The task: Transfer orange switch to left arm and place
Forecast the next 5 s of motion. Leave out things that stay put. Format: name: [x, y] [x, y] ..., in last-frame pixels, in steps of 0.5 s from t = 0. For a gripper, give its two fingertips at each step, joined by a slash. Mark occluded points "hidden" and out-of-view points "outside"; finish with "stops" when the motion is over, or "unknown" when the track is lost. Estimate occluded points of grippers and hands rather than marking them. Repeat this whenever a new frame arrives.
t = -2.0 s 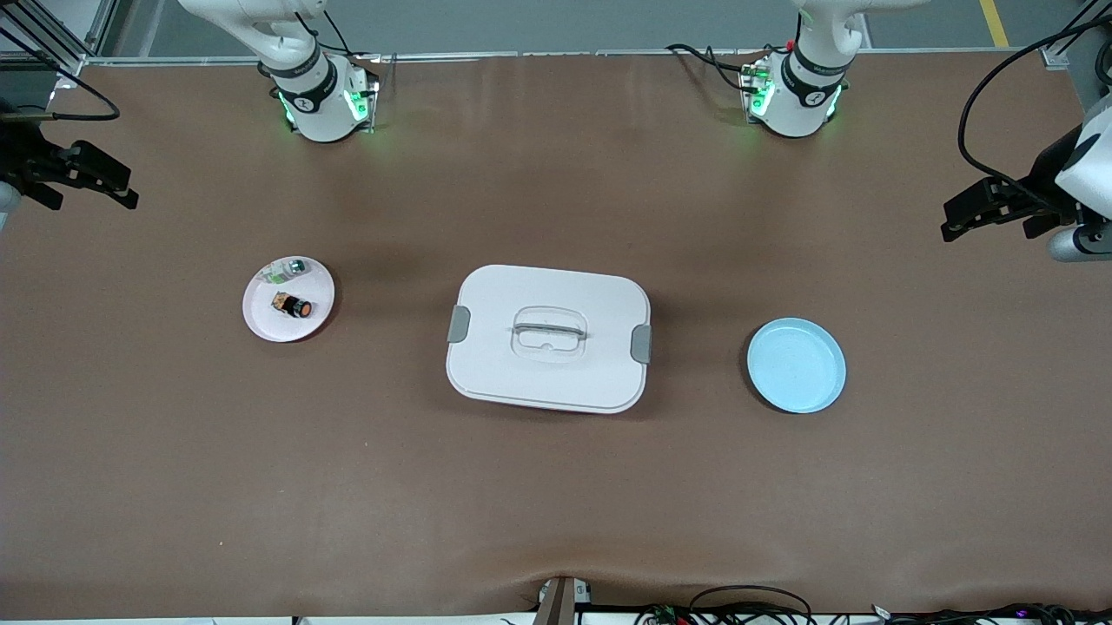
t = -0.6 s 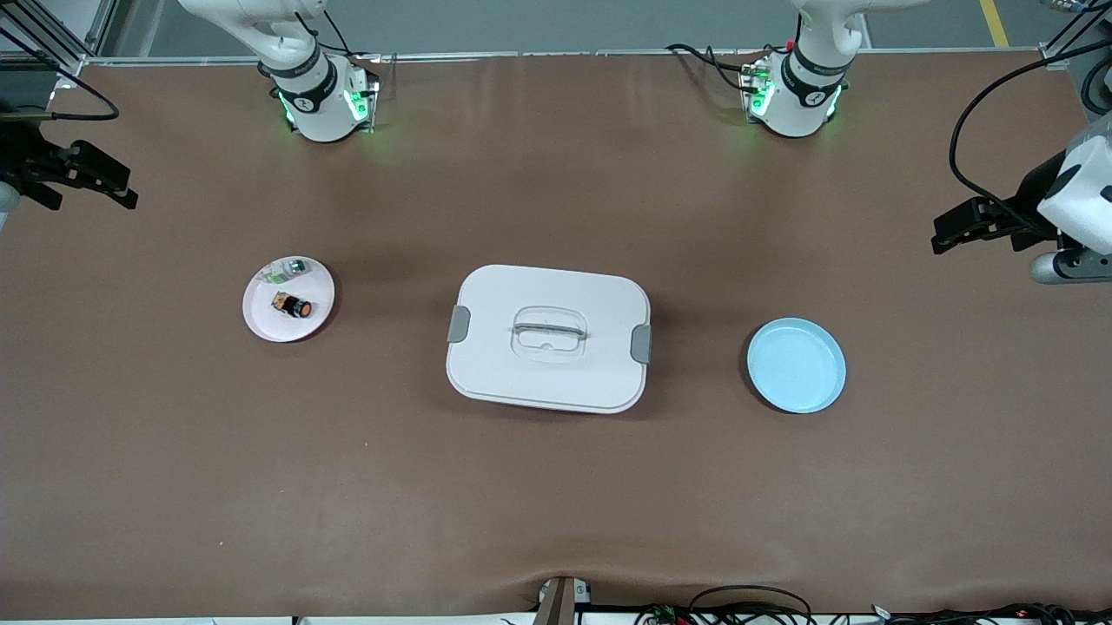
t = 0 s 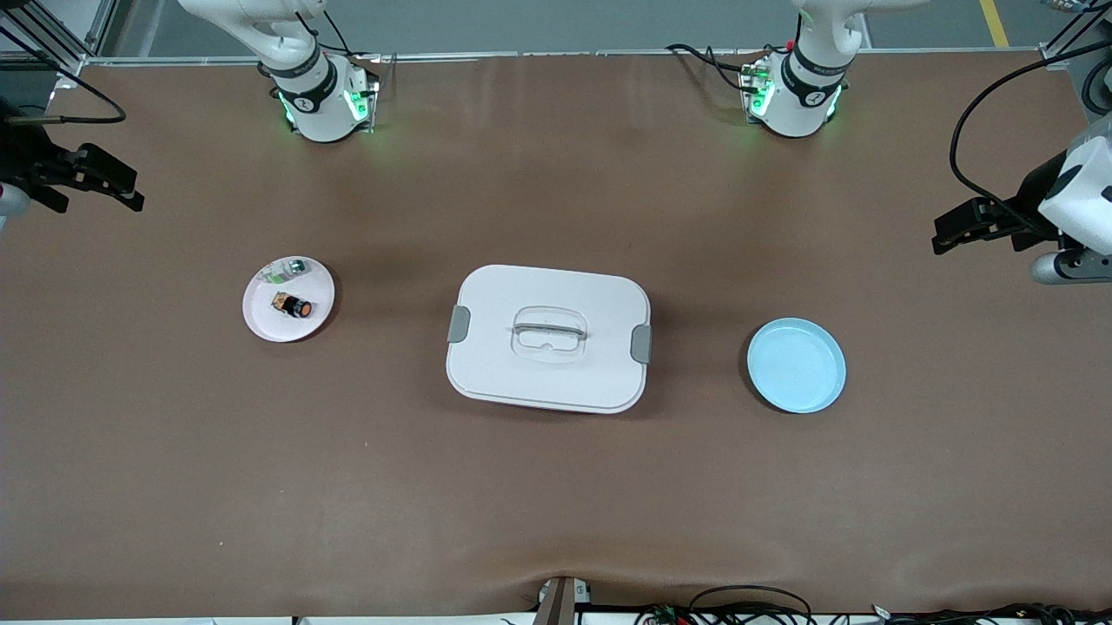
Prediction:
robot's right gripper: [69, 206]/[139, 205] [94, 207]/[160, 205] [122, 241]/[183, 240] [177, 270]/[229, 276] [214, 280]/[260, 288] [239, 300]/[281, 312] [250, 304]/[290, 316] [260, 302]/[299, 314] [266, 301]/[305, 312] stops

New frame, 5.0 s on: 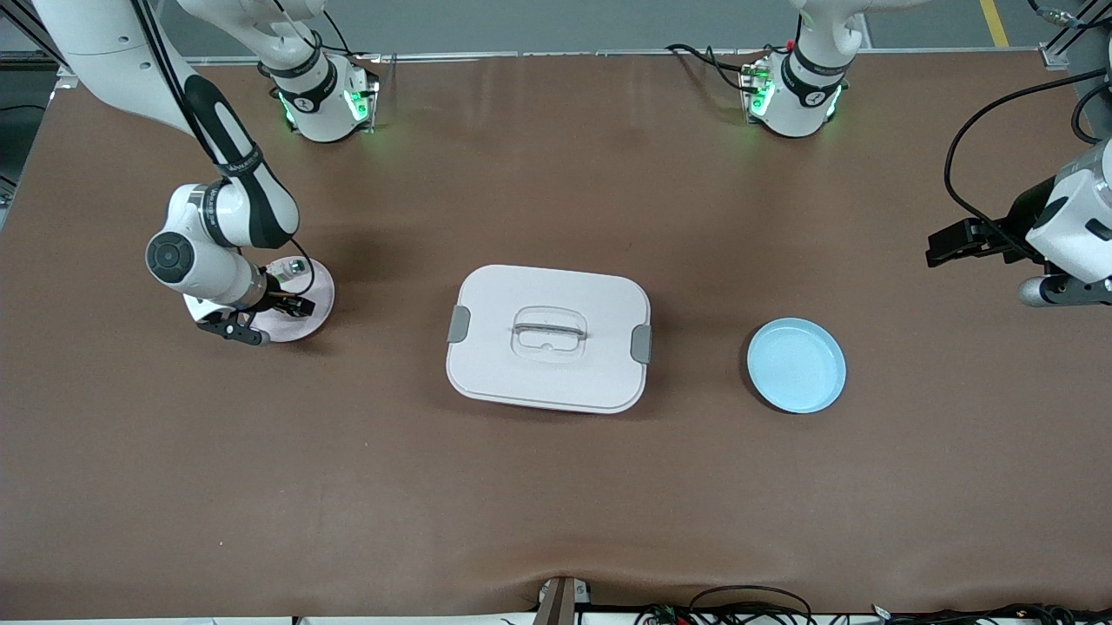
orange and black switch: [292, 306] [292, 305] [287, 290] [290, 264] [327, 237] [371, 228] [456, 218] [513, 214] [526, 215] [539, 217] [545, 218]
robot's left gripper: [932, 261]/[1002, 257] [933, 261]/[1003, 257] [932, 261]/[1002, 257] [927, 260]/[997, 258] [858, 247]/[918, 255] [741, 227]/[799, 246] [601, 201]/[658, 216] [534, 196]/[587, 207] [534, 194]/[586, 206] [541, 213]/[586, 224] [525, 219]/[560, 229]
robot's right gripper: [275, 300]/[306, 310] [276, 298]/[306, 307] [262, 280]/[296, 289] [269, 253]/[303, 263] [325, 228]/[353, 249] [374, 216]/[398, 243] [464, 204]/[485, 239] [538, 202]/[553, 242] [554, 205]/[568, 245] stops

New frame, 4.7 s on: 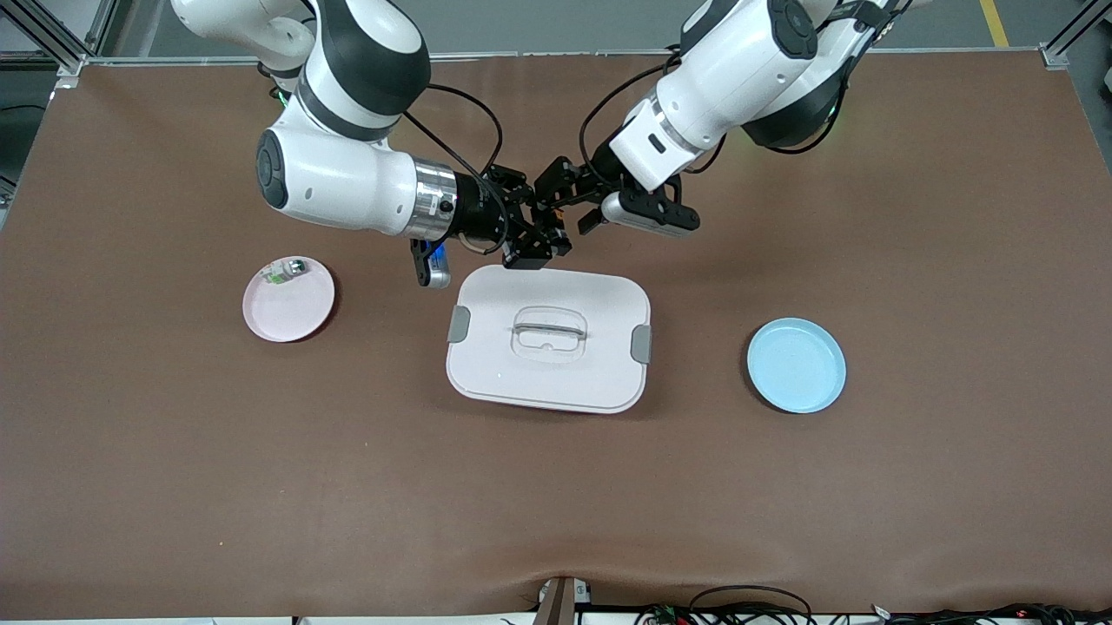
orange and black switch: [544, 217] [545, 219] [547, 221] [554, 235] [581, 258] [642, 283] [721, 302] [779, 309] [809, 312] [821, 317] [810, 329]
robot's left gripper: [534, 216]/[577, 228] [530, 224]/[552, 230] [532, 226]/[551, 231] [540, 234]/[559, 239] [559, 246]/[579, 251] [619, 272]/[640, 275] [710, 293]/[732, 295] [767, 293]/[790, 298] [815, 300]/[836, 310] [824, 305]/[842, 317] [806, 315]/[821, 328]
robot's right gripper: [554, 206]/[568, 246] [554, 207]/[568, 248] [555, 209]/[568, 249] [550, 204]/[568, 257] [543, 207]/[561, 260] [459, 207]/[493, 248] [388, 215]/[433, 241] [297, 243]/[348, 254] [209, 265]/[263, 268] [188, 269]/[245, 272] [144, 272]/[205, 271]

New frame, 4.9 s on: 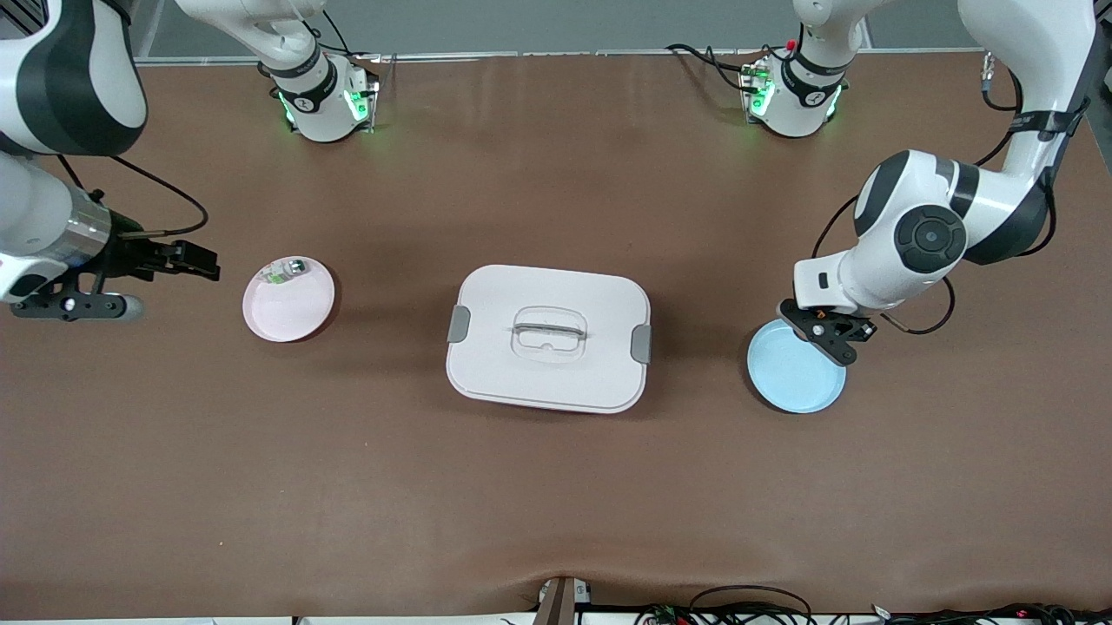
orange and black switch: [811, 326] [806, 339] [800, 353] [796, 362] [798, 363] hidden hidden [798, 363] stops
robot's left gripper: [806, 313]/[821, 326] [814, 332]/[825, 347] [799, 345]/[808, 360] [795, 353]/[808, 375] [795, 356]/[832, 395] [772, 355]/[826, 383] [772, 351]/[831, 372] [832, 321]/[899, 326] [946, 275]/[1020, 268] [950, 245]/[1024, 237] [950, 234]/[1024, 225]
robot's right gripper: [153, 274]/[213, 273] [103, 266]/[172, 264] [46, 257]/[121, 258] [31, 257]/[108, 259] [35, 264]/[110, 265] [41, 255]/[112, 256] [45, 250]/[116, 250] stops

